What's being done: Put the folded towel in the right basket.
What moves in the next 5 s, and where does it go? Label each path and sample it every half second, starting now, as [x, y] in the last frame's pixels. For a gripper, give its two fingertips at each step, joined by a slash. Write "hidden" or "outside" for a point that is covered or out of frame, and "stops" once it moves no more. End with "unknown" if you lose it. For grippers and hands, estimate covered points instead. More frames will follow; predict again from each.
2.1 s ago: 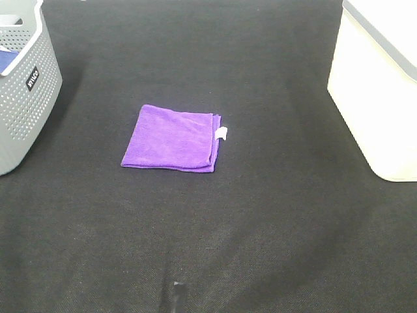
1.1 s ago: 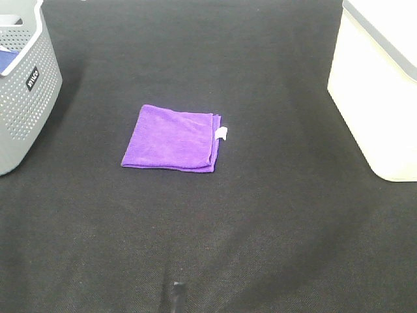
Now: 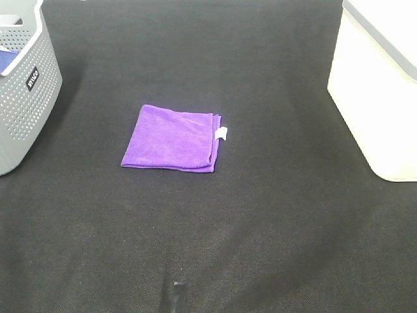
black robot gripper: outside outside outside outside outside outside [244, 79]/[306, 100] [202, 89]/[250, 112] [195, 126]/[236, 143] [180, 122]/[222, 137] [161, 130]/[190, 136]

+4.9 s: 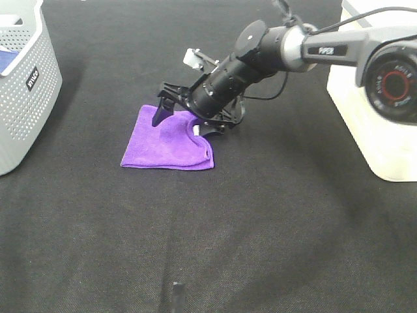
folded purple towel: [168, 140] [168, 138] [197, 125] [306, 59] [400, 1] hidden hidden hidden hidden hidden hidden
black robot gripper: [154, 126]/[195, 136] [177, 134]/[182, 133] [182, 117]/[187, 118] outside outside outside outside outside outside outside outside

